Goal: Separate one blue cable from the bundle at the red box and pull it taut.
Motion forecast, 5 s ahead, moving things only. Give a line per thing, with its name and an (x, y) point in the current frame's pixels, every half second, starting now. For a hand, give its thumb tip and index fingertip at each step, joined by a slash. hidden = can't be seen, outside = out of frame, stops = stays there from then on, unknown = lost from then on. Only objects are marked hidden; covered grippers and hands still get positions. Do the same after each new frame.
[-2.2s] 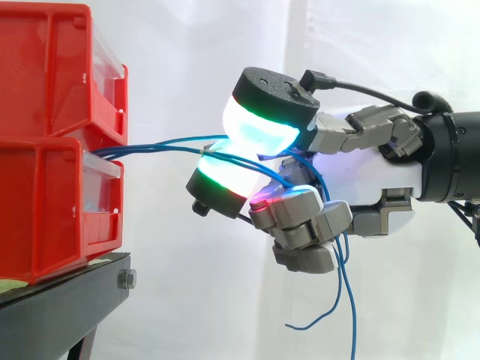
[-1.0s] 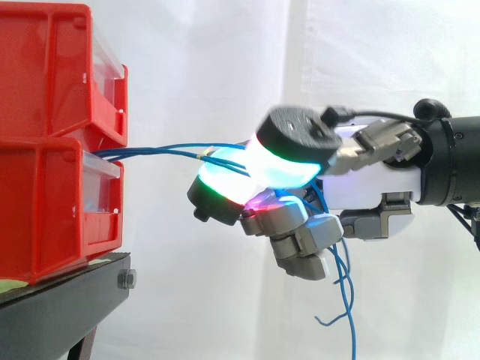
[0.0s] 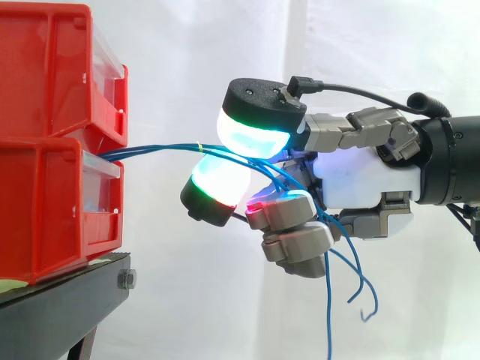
blue cable: (278, 170) (269, 158) (279, 166) (278, 166) (279, 168) (281, 170) (282, 172) (286, 173) (284, 176) (273, 179) (267, 180)
blue cable with yellow marker: (274, 182) (274, 184) (278, 176) (278, 176) (277, 176) (277, 177) (271, 186) (266, 195) (263, 194) (246, 207) (244, 211)
blue cable: (268, 171) (253, 186) (279, 172) (278, 171) (277, 171) (279, 172) (270, 179) (267, 189) (274, 197) (255, 212) (252, 219)
robot hand with glowing fingertips: (246, 150)/(229, 162) (268, 184)/(233, 157) (245, 136)/(233, 159) (244, 146)/(234, 159) (248, 148)/(237, 161) (251, 150)/(240, 162) (260, 168)/(241, 162) (270, 181)/(241, 159) (266, 160)/(239, 158) (255, 132)/(233, 158) (255, 156)/(235, 158)

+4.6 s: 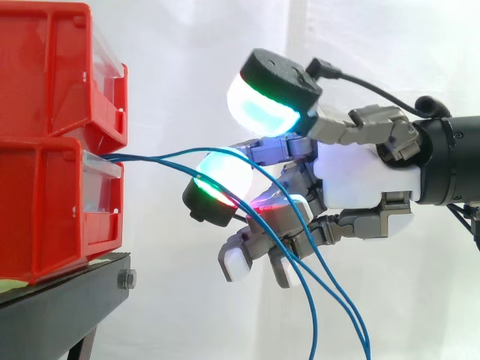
blue cable: (271, 179) (267, 181) (263, 176) (260, 158) (268, 151) (287, 168) (302, 193) (301, 184) (318, 183) (334, 183) (334, 179)
blue cable with yellow marker: (244, 209) (244, 211) (240, 217) (234, 225) (234, 228) (229, 227) (220, 228) (229, 229) (219, 230) (209, 231) (209, 230)
blue cable: (253, 214) (251, 219) (245, 224) (234, 229) (231, 232) (226, 232) (216, 233) (225, 231) (216, 233) (205, 235) (206, 235)
robot hand with glowing fingertips: (253, 128)/(233, 158) (256, 160)/(235, 158) (255, 159)/(234, 153) (254, 141)/(233, 138) (254, 130)/(234, 129) (260, 141)/(240, 139) (285, 179)/(263, 177) (304, 180)/(279, 179) (321, 178)/(296, 178) (333, 175)/(307, 175) (330, 170)/(304, 170)

